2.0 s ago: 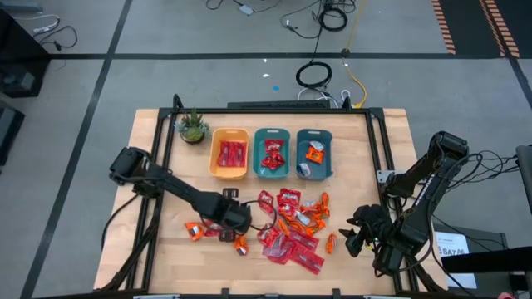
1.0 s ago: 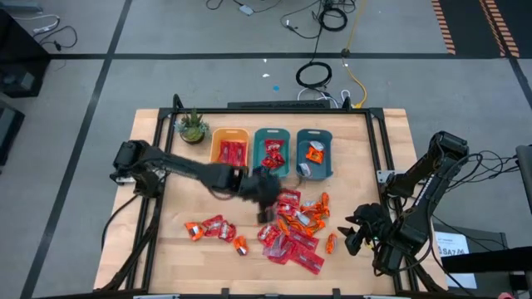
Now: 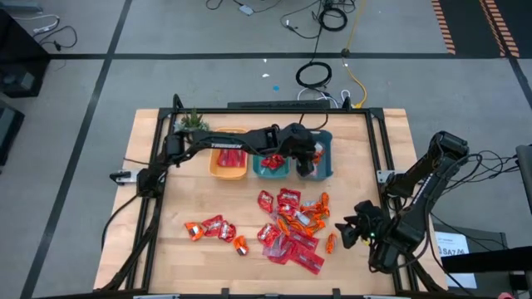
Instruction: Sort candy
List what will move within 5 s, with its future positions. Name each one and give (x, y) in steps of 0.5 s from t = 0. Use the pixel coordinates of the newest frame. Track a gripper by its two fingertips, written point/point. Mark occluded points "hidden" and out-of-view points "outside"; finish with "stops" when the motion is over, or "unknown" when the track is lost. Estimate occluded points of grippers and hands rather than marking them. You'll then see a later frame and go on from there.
red candy packet: (227, 232) (227, 232) (227, 232) (227, 232) (229, 231) (232, 228) (233, 222) stops
robot's left gripper: (315, 149)/(317, 156) (282, 152)/(285, 159) (229, 181)/(233, 187) (214, 204)/(219, 209) (213, 214)/(217, 221) (218, 227)/(220, 232) (214, 225)/(214, 225) (217, 223)/(217, 224) (216, 220)/(221, 228) stops

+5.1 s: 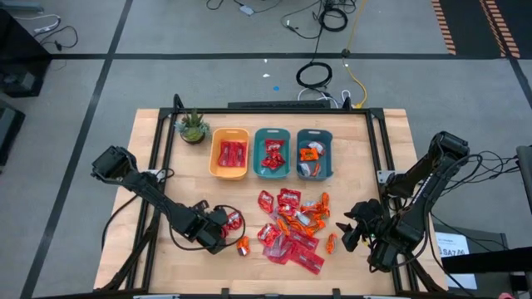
red candy packet: (218, 229) (215, 229) (214, 228) (214, 228) hidden (209, 225) (215, 214) (245, 176) (271, 145) (272, 151) (270, 155)
robot's left gripper: (215, 224)/(217, 228) (212, 223)/(212, 223) (213, 221)/(213, 222) (212, 214)/(218, 223) (205, 219)/(213, 229) (200, 221)/(209, 230) (202, 220)/(204, 222) (249, 170)/(250, 172) (268, 137)/(271, 139) stops
robot's right gripper: (336, 222)/(344, 214) (337, 221)/(344, 212) (337, 221)/(344, 212) (337, 222)/(344, 213) (336, 223)/(344, 214) (336, 223)/(343, 215) (336, 223)/(343, 214) (333, 219)/(341, 211) (326, 212)/(334, 206) (323, 208)/(332, 203) (323, 208)/(332, 202)

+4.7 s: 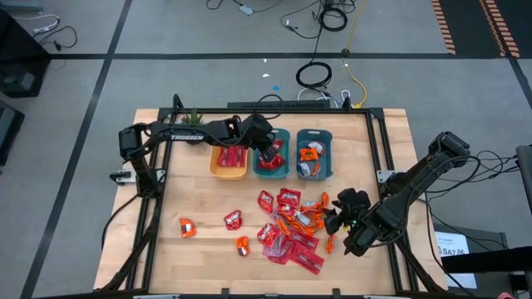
red candy packet: (288, 210) (288, 210) (288, 210) (288, 210) (288, 210) (288, 210) (288, 210) (286, 208) (268, 153) (267, 148) (269, 145)
robot's left gripper: (270, 139)/(273, 143) (271, 133)/(274, 137) (266, 135)/(269, 139) (248, 154)/(251, 158) (236, 197)/(237, 203) (233, 211)/(234, 216) (233, 211)/(232, 217) (222, 189)/(222, 194) (212, 178)/(212, 183) stops
robot's right gripper: (323, 208)/(332, 202) (323, 209)/(331, 202) (322, 210)/(331, 203) (318, 210)/(326, 201) (308, 216)/(312, 205) (309, 219)/(311, 206) (309, 216)/(311, 207) (296, 206)/(296, 206) (272, 147)/(272, 147) (272, 139)/(273, 138) (272, 142)/(278, 136)

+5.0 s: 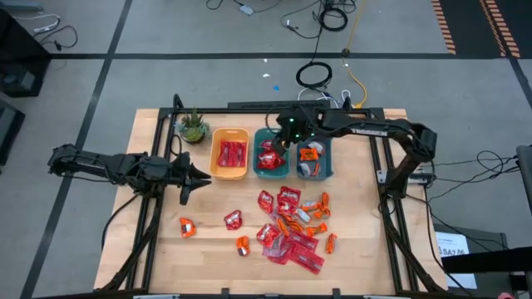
blue bin: (314, 154) (314, 154) (314, 154) (314, 154) (315, 155) (318, 157) (322, 159) (324, 161) stops
red candy packet: (289, 195) (289, 195) (289, 195) (289, 195) (288, 195) (287, 197) (285, 198) (280, 190) (268, 161) (269, 159) (273, 160)
robot's right gripper: (272, 142)/(278, 136) (290, 156)/(295, 149) (288, 190)/(292, 181) (288, 199)/(292, 190) (290, 204)/(293, 196) (289, 201)/(292, 193) (291, 199)/(292, 198) (285, 190)/(285, 190) (275, 151)/(275, 151) (273, 151)/(278, 144) (299, 147)/(309, 141)

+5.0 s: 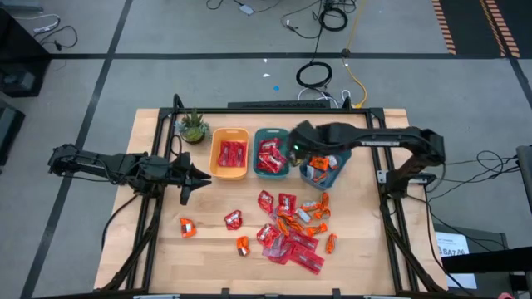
blue bin: (325, 163) (325, 163) (325, 163) (325, 162) (322, 156) (320, 154) stops
robot's right gripper: (299, 147)/(309, 141) (331, 164)/(342, 167) (338, 170)/(346, 172) (339, 162)/(339, 162) (333, 149)/(333, 149) (330, 151)/(330, 151) (331, 150)/(332, 150) (329, 150)/(334, 150) (336, 149)/(343, 150) (330, 172)/(337, 171) (327, 203)/(334, 203)

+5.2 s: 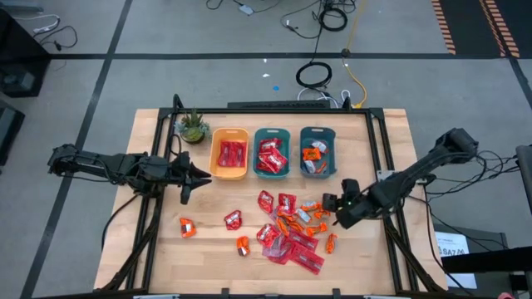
orange candy: (324, 204) hidden hidden hidden (315, 155) (316, 150) stops
robot's right gripper: (326, 204)/(334, 206) (321, 209)/(329, 210) (328, 205)/(328, 205) (330, 178)/(330, 178) (324, 149)/(326, 148) (319, 145)/(329, 140) (312, 142)/(320, 134) (318, 164)/(325, 156) (312, 166)/(320, 158) (305, 167)/(317, 158) (313, 196)/(324, 183)

